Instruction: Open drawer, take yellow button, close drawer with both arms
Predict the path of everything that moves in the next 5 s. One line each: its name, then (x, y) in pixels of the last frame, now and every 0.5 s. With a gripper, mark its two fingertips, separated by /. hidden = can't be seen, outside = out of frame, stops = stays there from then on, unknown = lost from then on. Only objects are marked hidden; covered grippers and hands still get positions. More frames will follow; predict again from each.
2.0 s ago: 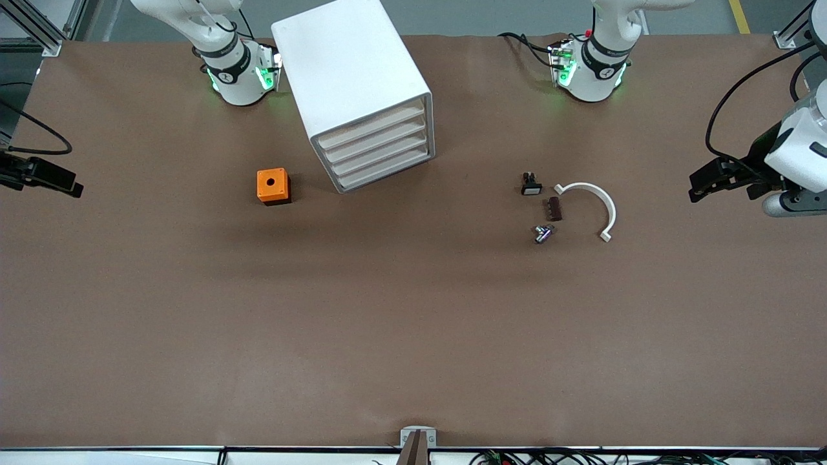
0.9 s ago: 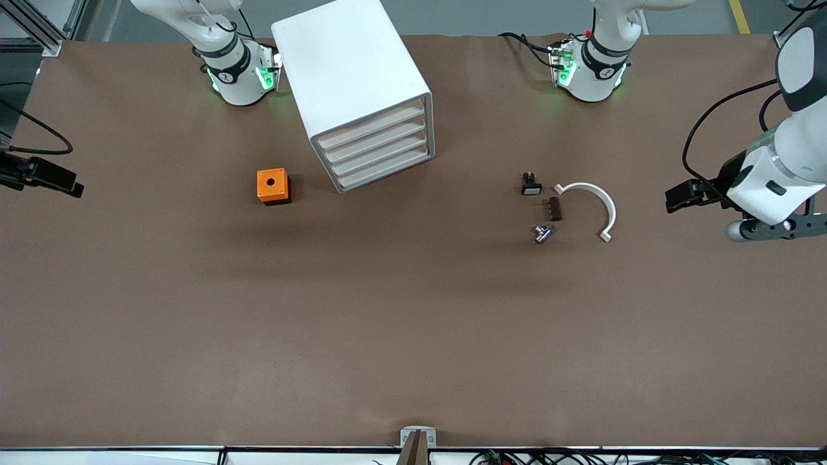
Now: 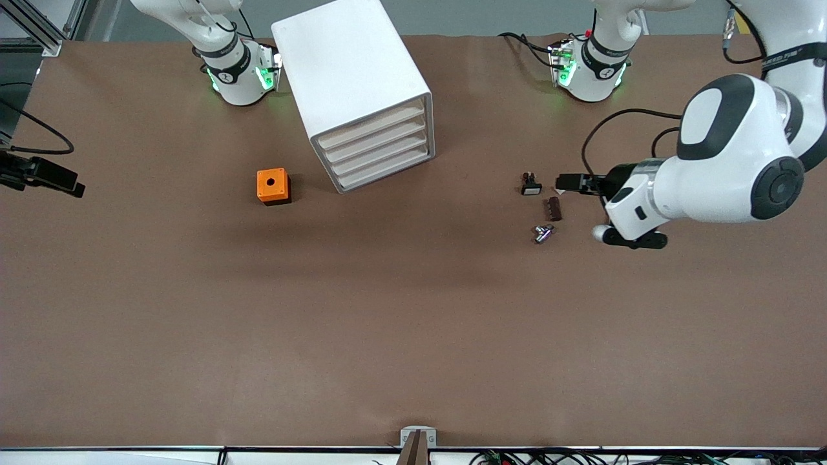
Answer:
robot's left gripper: (557, 184)/(596, 189) (500, 169)/(525, 185) (468, 160)/(486, 178) (438, 141)/(447, 159) (399, 128)/(405, 147) (390, 128)/(395, 146) (379, 124)/(383, 139) (365, 122)/(369, 135) (364, 126)/(366, 131) (364, 128)/(365, 131) (366, 135)/(367, 138)

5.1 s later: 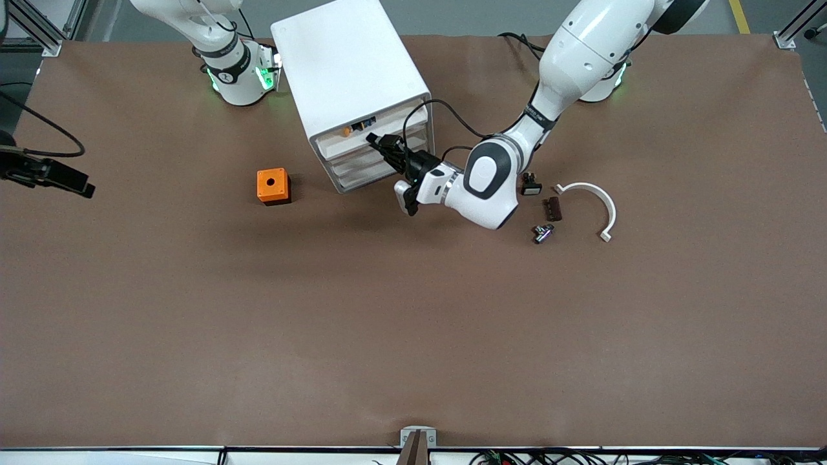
white cabinet drawer: (360, 98) (373, 124) (383, 145) (385, 151) stops
yellow push button with dark body: (359, 125) (373, 150) (384, 170) (384, 176) (384, 176) (384, 176) (384, 176) (384, 176) (384, 176) (359, 173) (334, 170)
robot's left gripper: (367, 137)/(368, 140) (381, 165)/(382, 168) (397, 189)/(398, 191) (402, 192)/(408, 199) (428, 215)/(446, 226) (462, 235)/(488, 249) (492, 247)/(525, 264) (505, 255)/(541, 269) (497, 258)/(537, 259) (479, 253)/(517, 245) (460, 244)/(497, 232)
robot's right gripper: (41, 182)/(93, 192) (115, 161)/(163, 181) (192, 143)/(232, 171) (274, 139)/(306, 172) (324, 149)/(348, 184) (355, 160)/(377, 194) (369, 153)/(391, 184) (370, 152)/(393, 183) (373, 158)/(395, 188) (381, 169)/(390, 182) (353, 163)/(364, 177)

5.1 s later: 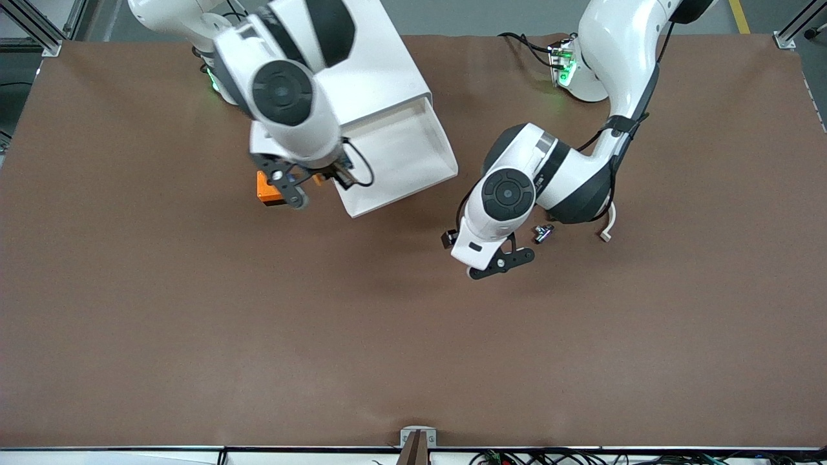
white cabinet drawer: (385, 151) (385, 151) (385, 151) (384, 149) (375, 129) (359, 95) (354, 81) stops
yellow push button with dark body: (328, 169) (203, 188) (134, 227) (106, 260) (113, 272) (126, 276) (134, 275) stops
robot's left gripper: (455, 241)/(493, 229) (444, 240)/(480, 226) (410, 229)/(444, 214) (393, 214)/(428, 200) (374, 193)/(409, 178) (355, 170)/(388, 156) (343, 154)/(375, 140) (341, 154)/(374, 139) (359, 186)/(393, 171) (434, 237)/(472, 226) (508, 259)/(549, 250)
robot's right gripper: (328, 161)/(341, 176) (200, 181)/(219, 190) (126, 227)/(145, 229) (98, 259)/(116, 258) (108, 273)/(125, 272) (120, 276)/(135, 274) (127, 274)/(143, 273) (129, 275)/(144, 274) (127, 275)/(145, 273) (110, 277)/(146, 274) (89, 268)/(128, 264)

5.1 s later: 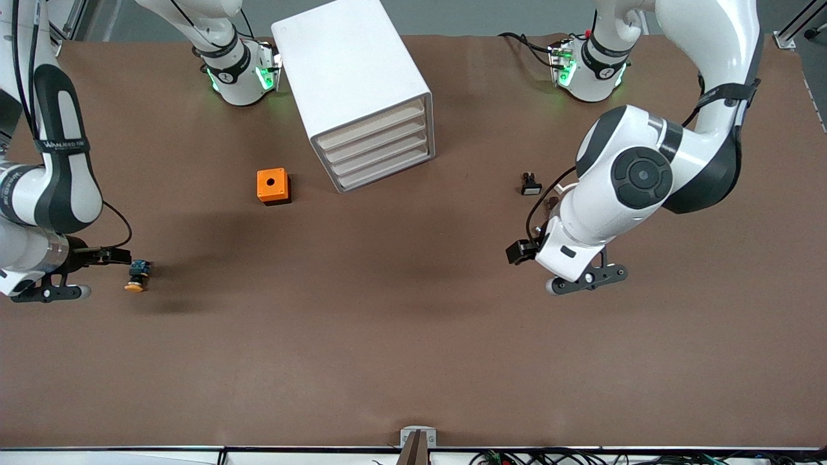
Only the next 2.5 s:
robot's left gripper: (515, 260)/(557, 251) (581, 260)/(627, 255) (634, 236)/(684, 229) (691, 200)/(745, 194) (709, 178)/(764, 174) (712, 172)/(768, 171)
robot's right gripper: (87, 263)/(126, 260) (85, 241)/(128, 242) (75, 212)/(121, 214) (52, 190)/(101, 192) (16, 165)/(70, 167) (14, 165)/(68, 168)

